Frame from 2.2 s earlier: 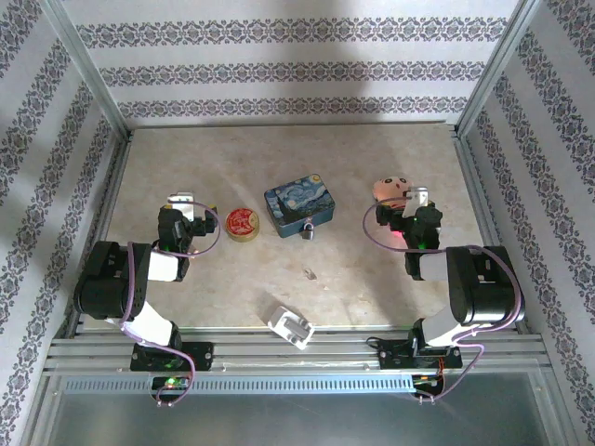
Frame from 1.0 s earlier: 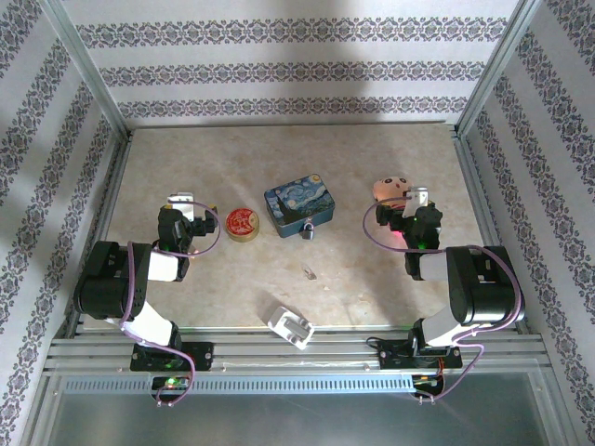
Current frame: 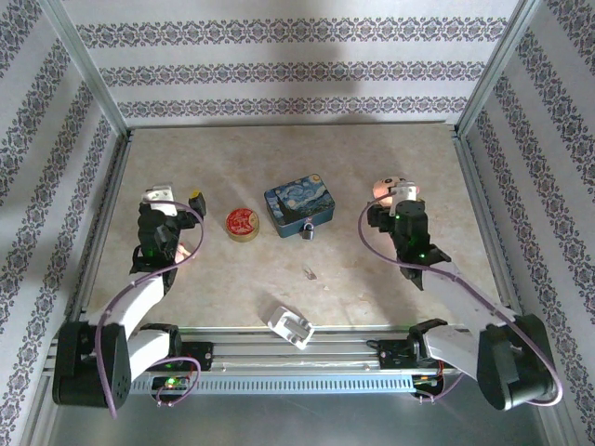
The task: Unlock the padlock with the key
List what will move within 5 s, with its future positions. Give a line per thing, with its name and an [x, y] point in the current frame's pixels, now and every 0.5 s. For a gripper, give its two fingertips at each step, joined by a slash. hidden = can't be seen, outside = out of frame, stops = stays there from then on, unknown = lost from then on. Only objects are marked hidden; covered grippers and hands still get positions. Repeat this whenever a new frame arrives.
small silver key: [310, 273] [310, 273] [310, 273] hidden hidden hidden hidden hidden hidden [312, 243] [302, 239]
robot's left gripper: [160, 195]/[195, 192] [165, 205]/[196, 199] [170, 212]/[198, 203] [169, 214]/[197, 204] [172, 215]/[199, 205] [173, 213]/[200, 203] [173, 214]/[200, 204] [175, 215]/[202, 205] [175, 216]/[202, 206] [193, 218]/[214, 209] [253, 227]/[269, 228]
robot's right gripper: [376, 202]/[406, 200] [346, 244]/[370, 240] [318, 258]/[339, 255] [298, 269]/[320, 266] [307, 275]/[324, 273] [322, 278]/[338, 277] [313, 273]/[328, 274] [314, 276]/[323, 276] [323, 277]/[323, 277] [321, 250]/[321, 250] [307, 239]/[307, 239]

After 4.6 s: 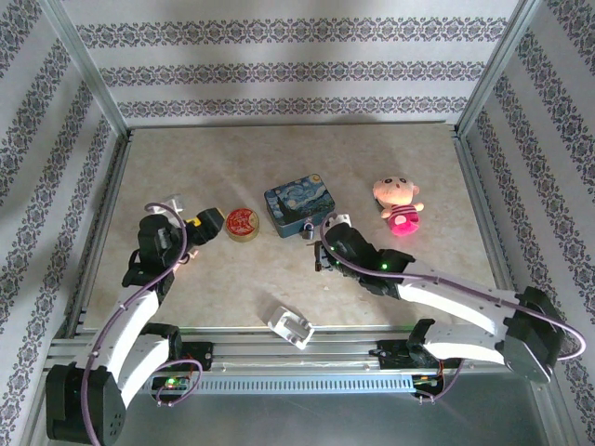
small silver key: [312, 243] [299, 238] [298, 236] [298, 235] [290, 244] [288, 246] [289, 242] [288, 241] [297, 237] [314, 227] [317, 219]
robot's left gripper: [202, 219]/[221, 211] [265, 227]/[279, 231] [293, 236]/[300, 241] [297, 238]/[297, 238] [284, 243]/[284, 243] [285, 246]/[285, 246] [284, 243]/[284, 243] [284, 242]/[284, 242] [276, 226]/[282, 240] [267, 211]/[290, 229] [295, 220]/[308, 231]
robot's right gripper: [318, 246]/[318, 246] [306, 238]/[306, 238] [303, 237]/[303, 237] [303, 236]/[303, 236] [316, 224]/[327, 222] [309, 228]/[314, 231] [287, 236]/[293, 241] [288, 238]/[288, 239] [303, 234]/[303, 234] [325, 223]/[325, 223] [320, 215]/[320, 215]

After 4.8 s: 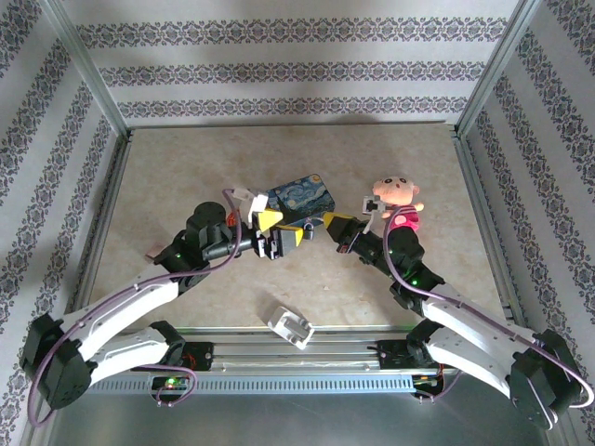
small silver key: [318, 219] [314, 218] [311, 216] [310, 215] [310, 214] [307, 212] [306, 213] [305, 214] [305, 212] [297, 219] [290, 234]
robot's left gripper: [282, 216]/[301, 231] [295, 211]/[303, 217] [301, 216]/[306, 219] [304, 214]/[307, 216] [305, 211]/[309, 214] [295, 212]/[299, 213] [299, 215]/[303, 216] [299, 212]/[302, 214] [301, 211]/[301, 211] [295, 207]/[295, 207] [284, 238]/[284, 238]
robot's right gripper: [325, 216]/[325, 216] [316, 214]/[316, 214] [317, 212]/[317, 212] [316, 210]/[316, 210] [315, 209]/[315, 209] [315, 209]/[315, 209] [310, 210]/[310, 210] [309, 210]/[309, 210] [309, 210]/[309, 210] [323, 206]/[332, 205] [306, 225]/[312, 216]

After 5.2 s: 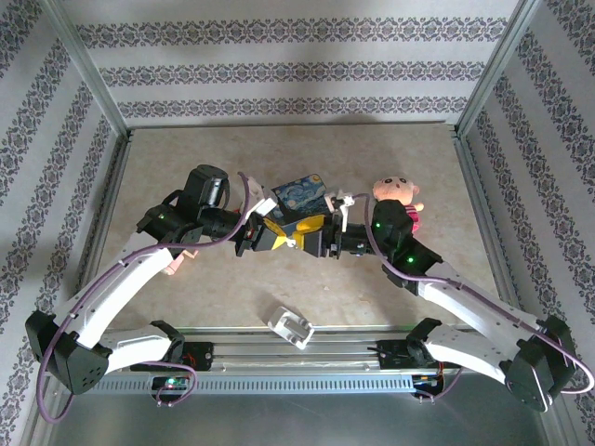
small silver key: [289, 242] [289, 236] [289, 233] [292, 228] [302, 224] [335, 227] [355, 242] [358, 242] [356, 242] stops
robot's left gripper: [285, 239]/[285, 239] [286, 234]/[287, 234] [285, 230]/[285, 230] [285, 230]/[285, 230] [275, 203]/[292, 219] [284, 214]/[313, 218] [298, 225]/[327, 227] [292, 226]/[315, 226] [293, 226]/[315, 224] [295, 228]/[314, 225] [298, 227]/[311, 225]
robot's right gripper: [294, 235]/[297, 228] [290, 240]/[292, 234] [291, 238]/[292, 235] [292, 236]/[292, 236] [308, 222]/[308, 222] [340, 231]/[340, 231] [358, 246]/[358, 246] [360, 246]/[360, 246] [357, 245]/[357, 245] stops

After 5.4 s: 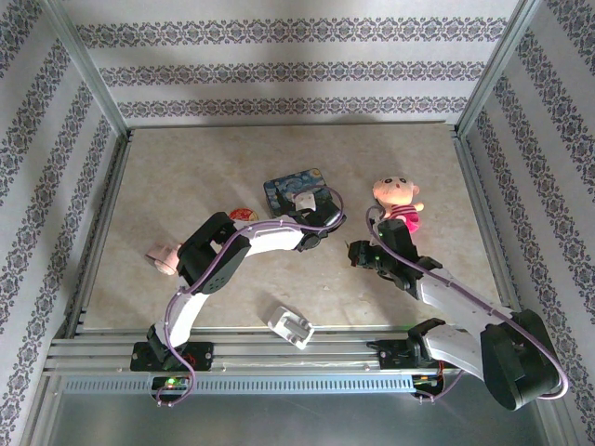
small silver key: [348, 246] [345, 253] [331, 257] [319, 251] [316, 246] [317, 244] [319, 244] stops
robot's left gripper: [303, 224]/[308, 224] [305, 228]/[311, 227] [304, 234]/[311, 231] [305, 234]/[311, 230] [306, 233]/[312, 230] [306, 233]/[312, 229] [311, 237]/[316, 233] stops
robot's right gripper: [350, 249]/[350, 249] [347, 257]/[347, 257] [335, 259]/[335, 259] [320, 247]/[320, 247] [317, 244]/[317, 244] [317, 243]/[317, 243] [322, 247]/[322, 247] [323, 248]/[323, 248] [323, 246]/[323, 246] stops

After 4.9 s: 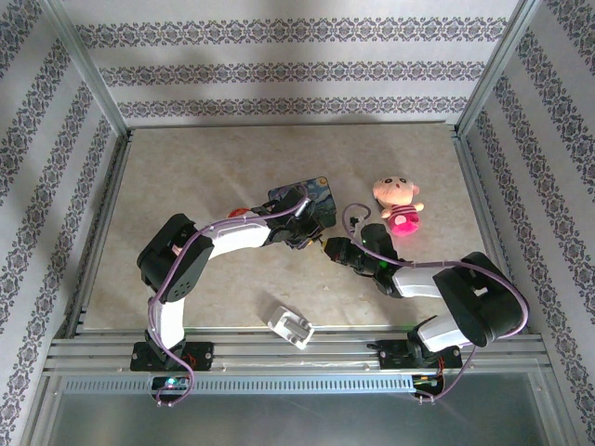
small silver key: [321, 241] [319, 238] [317, 235] [316, 233] [316, 230] [315, 228] [315, 227] [314, 226] [314, 225] [313, 226] [312, 238]
silver padlock: [315, 233] [314, 231] [312, 229] [311, 228] hidden hidden hidden hidden hidden [308, 218] [308, 230]
blue Starry Night tin box: [302, 204] [301, 203] [300, 202] [298, 201] [297, 200] [295, 198] [293, 197] [293, 195] [293, 194] [293, 194] [297, 201]
robot's left gripper: [314, 238]/[319, 233] [312, 236]/[317, 231] [312, 235]/[317, 230] [312, 232]/[317, 227] [310, 237]/[323, 224] [301, 239]/[315, 225] [303, 230]/[312, 220] [306, 225]/[312, 218] [309, 220]/[309, 220] [307, 221]/[307, 221] [306, 231]/[306, 231]
robot's right gripper: [324, 243]/[324, 243] [320, 239]/[320, 239] [319, 237]/[319, 237] [318, 235]/[318, 235] [317, 231]/[317, 231] [318, 230]/[318, 230] [317, 228]/[317, 228] [315, 228]/[315, 228] [316, 226]/[316, 226] [315, 227]/[315, 227] [322, 234]/[325, 237]

